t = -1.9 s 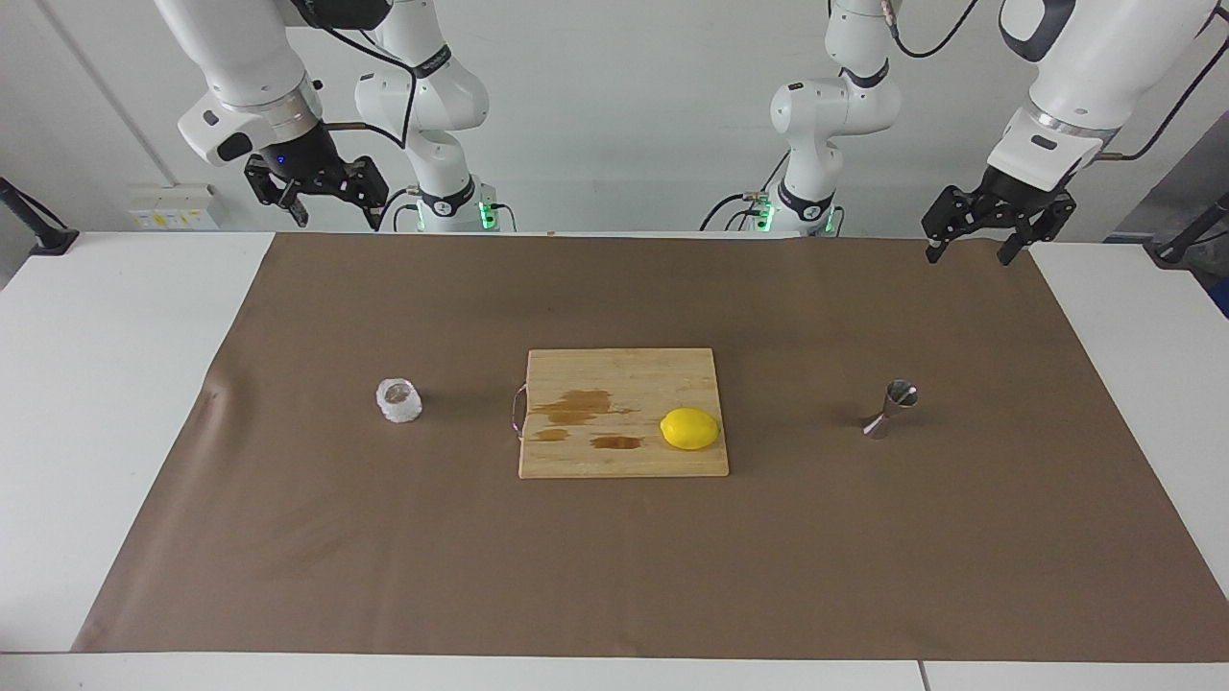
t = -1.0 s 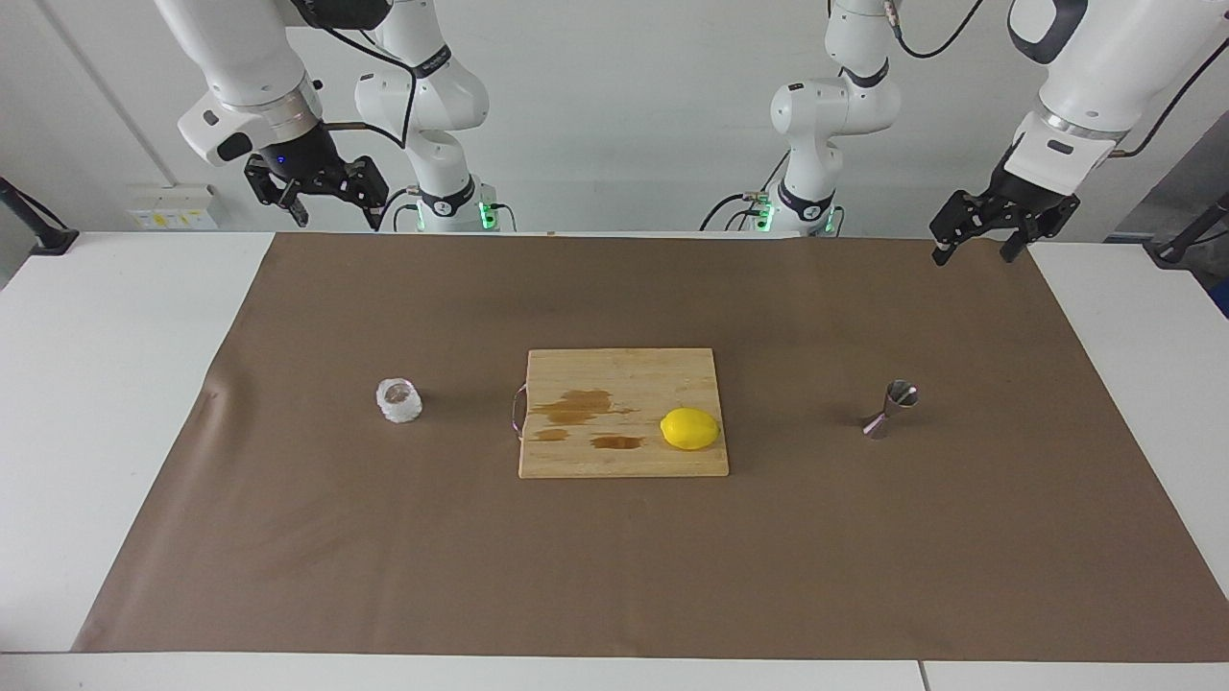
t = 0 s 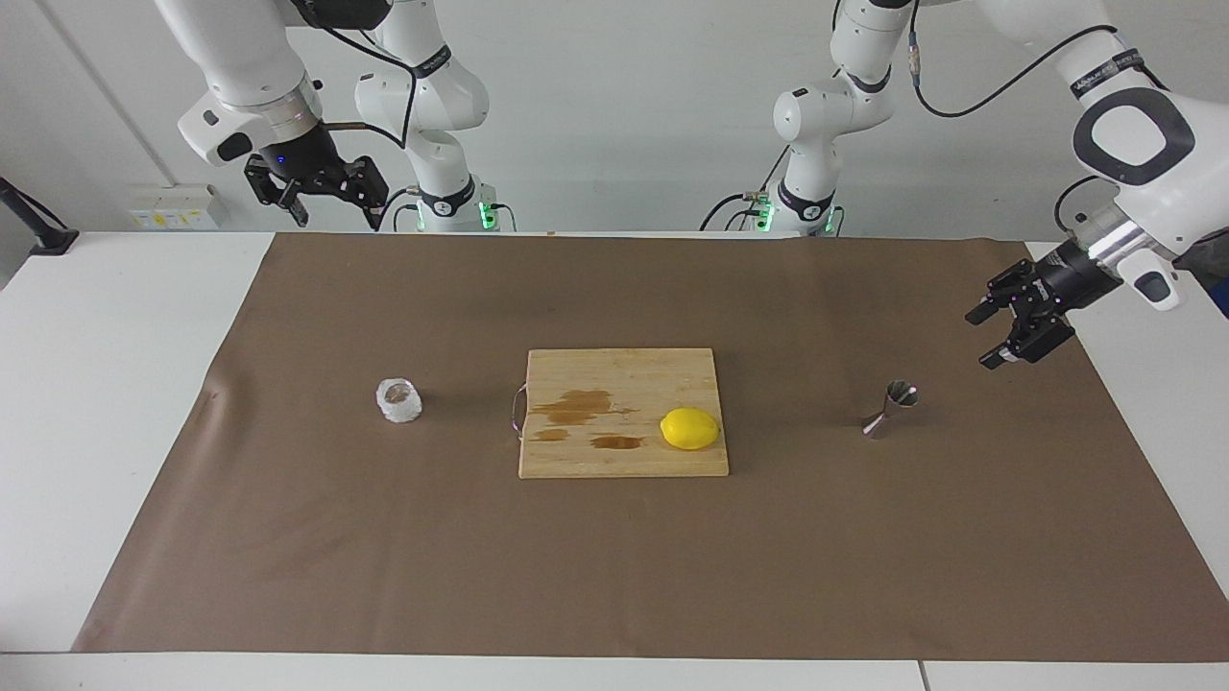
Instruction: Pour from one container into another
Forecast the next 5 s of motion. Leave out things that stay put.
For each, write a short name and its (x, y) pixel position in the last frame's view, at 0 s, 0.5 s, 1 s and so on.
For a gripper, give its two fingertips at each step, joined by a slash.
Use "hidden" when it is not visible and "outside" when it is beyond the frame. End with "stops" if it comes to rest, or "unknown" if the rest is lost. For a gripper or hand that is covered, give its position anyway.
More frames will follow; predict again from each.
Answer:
robot's left gripper: (993, 363)/(977, 323) (990, 399)/(959, 354) (994, 422)/(958, 375) (969, 432)/(934, 384) (933, 430)/(904, 382) (926, 425)/(897, 378) (923, 421)/(894, 376) (921, 418)/(891, 373) (919, 417)/(891, 375) (914, 417)/(887, 377) (908, 413)/(887, 383)

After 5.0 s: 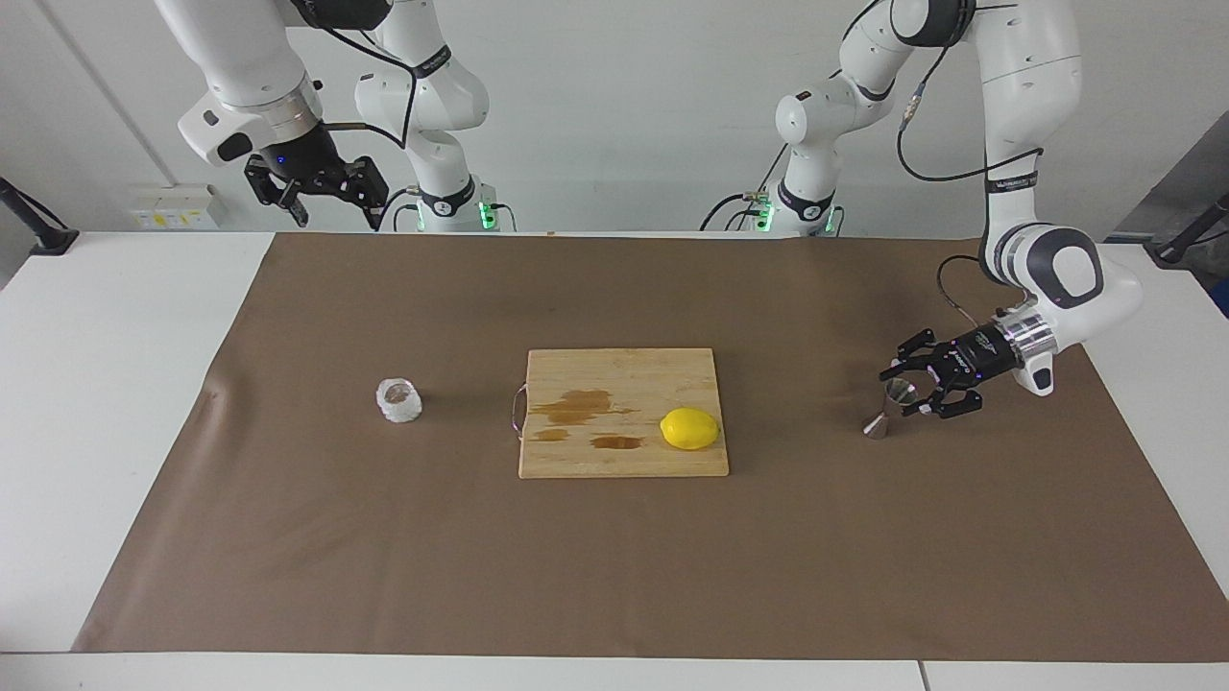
metal jigger: (889, 409) (889, 407) (887, 403) (832, 384) (767, 380) (689, 381) (628, 380) (602, 375) (588, 378) (586, 387) (584, 393)
robot's left gripper: (910, 415)/(887, 380) (904, 410)/(888, 387) (904, 407)/(888, 383) (847, 393)/(835, 366) (783, 389)/(771, 360) (706, 398)/(691, 369) (636, 386)/(618, 361) (609, 386)/(593, 362) (593, 386)/(579, 362) (587, 397)/(574, 372) (586, 402)/(572, 377)

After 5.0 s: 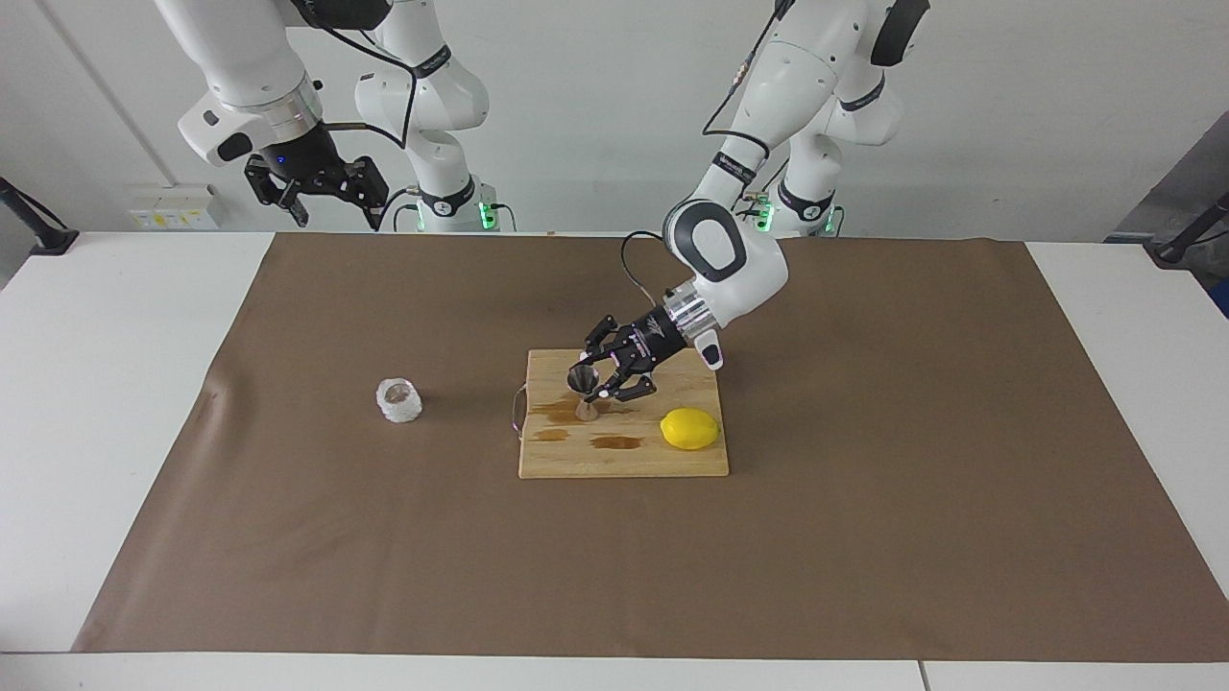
robot's left gripper: (586, 402)/(573, 378) (586, 403)/(573, 379) (587, 403)/(574, 380) (592, 407)/(574, 373) (603, 413)/(580, 369) (616, 420)/(596, 378) (642, 427)/(627, 385) (677, 417)/(672, 373) (739, 406)/(746, 367) (807, 400)/(824, 363) (847, 390)/(884, 366)
robot's right gripper: (307, 220)/(374, 222) (307, 220)/(374, 222) (308, 220)/(374, 221) (305, 218)/(372, 219) (256, 258)/(324, 235) (255, 305)/(299, 265) (292, 368)/(318, 321) (327, 404)/(351, 357) (377, 418)/(398, 372) (377, 425)/(395, 379) (393, 427)/(410, 382)

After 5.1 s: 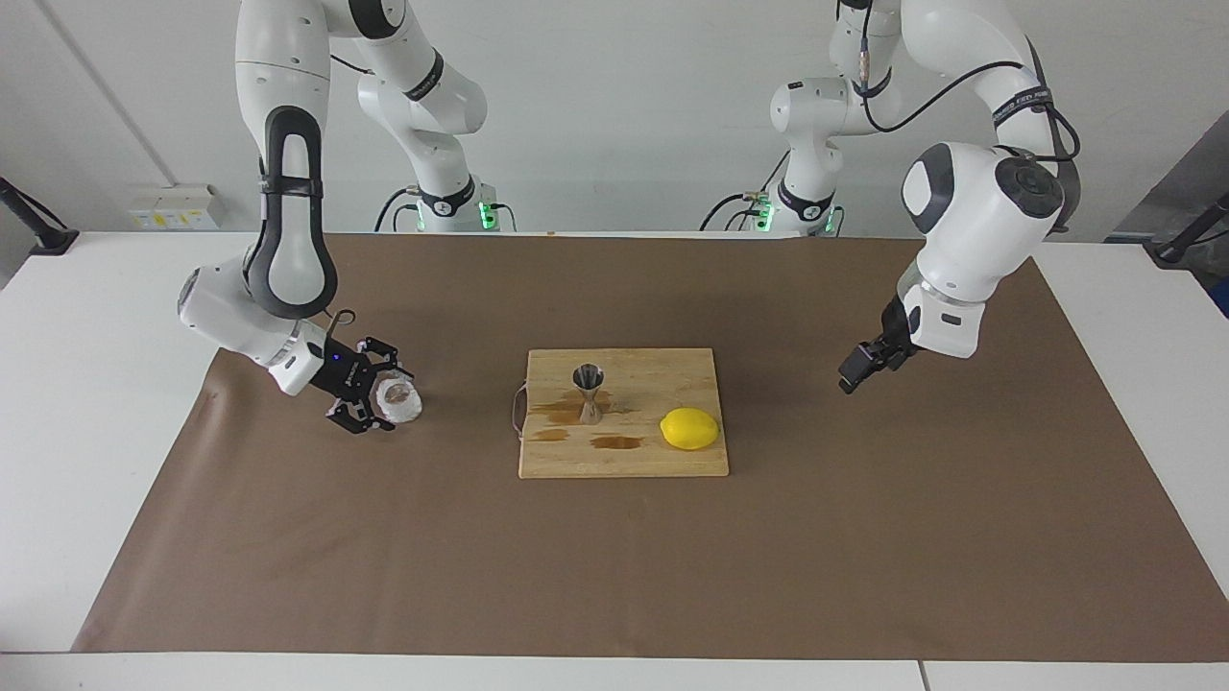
small clear glass cup: (399, 399) (399, 399) (399, 399) (399, 401) (405, 399) (465, 392) (515, 384) (549, 374) (561, 369) stops
robot's left gripper: (852, 388)/(894, 368) (887, 368)/(940, 359) (926, 326)/(983, 321) (949, 290)/(1011, 287) (941, 270)/(1006, 269) (950, 263)/(1015, 259) (955, 260)/(1020, 255) (950, 261)/(1014, 257) (946, 260)/(1010, 256) stops
robot's right gripper: (394, 427)/(411, 382) (394, 428)/(410, 383) (407, 428)/(419, 394) (410, 424)/(418, 400) (414, 423)/(423, 400) (472, 418)/(482, 392) (527, 409)/(536, 382) (551, 400)/(560, 374) stops

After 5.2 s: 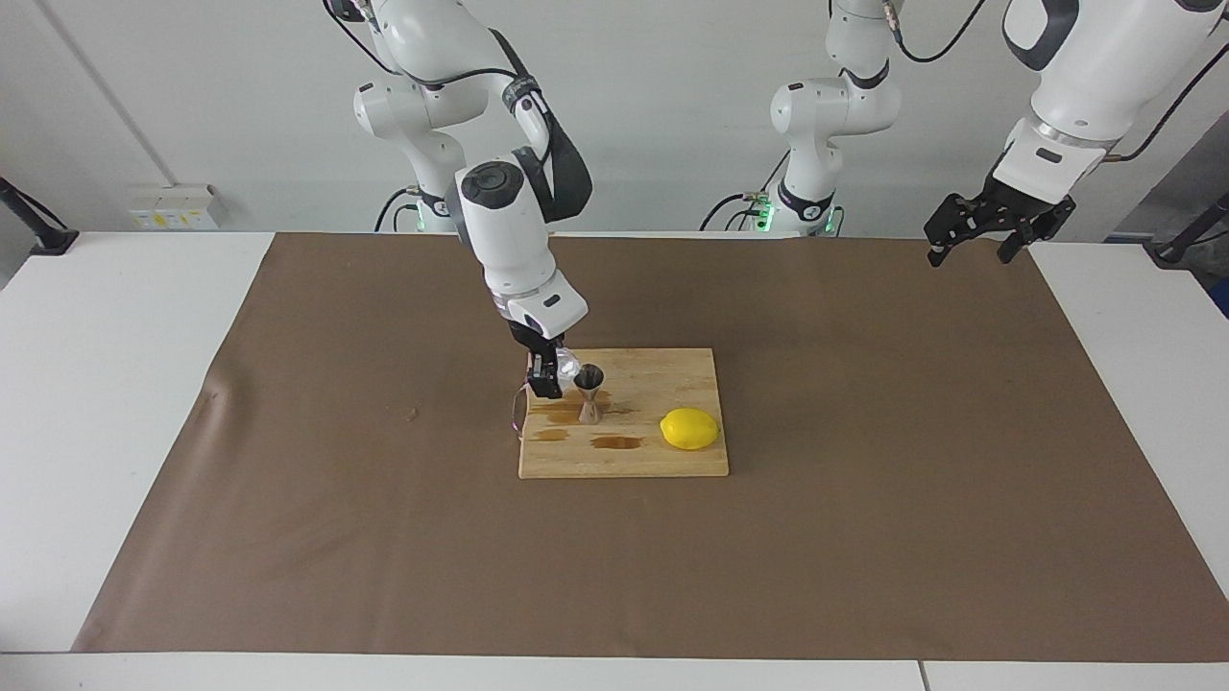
small clear glass cup: (565, 367) (565, 367) (565, 367) (562, 367) (561, 367) (549, 373) (488, 385) (427, 388) (414, 389) stops
robot's right gripper: (557, 397)/(560, 374) (557, 397)/(560, 374) (557, 397)/(560, 374) (556, 397)/(559, 374) (555, 398)/(560, 374) (549, 402)/(557, 378) (488, 417)/(497, 391) (433, 415)/(442, 390) (419, 414)/(428, 392) stops

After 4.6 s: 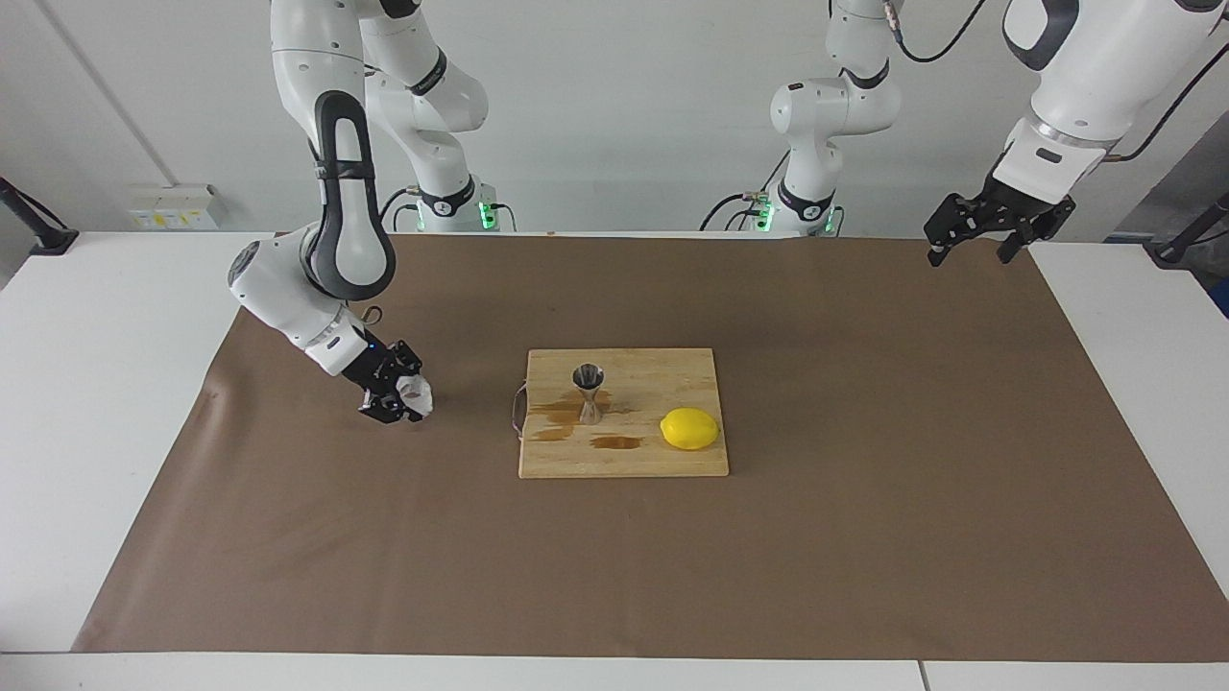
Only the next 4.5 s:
robot's right gripper: (421, 420)/(429, 398) (420, 424)/(429, 400) (413, 429)/(429, 389) (405, 413)/(422, 371) (372, 386)/(404, 341) (347, 370)/(396, 337) (346, 325)/(402, 313) (321, 270)/(382, 268) (289, 229)/(356, 228) (274, 244)/(341, 245)

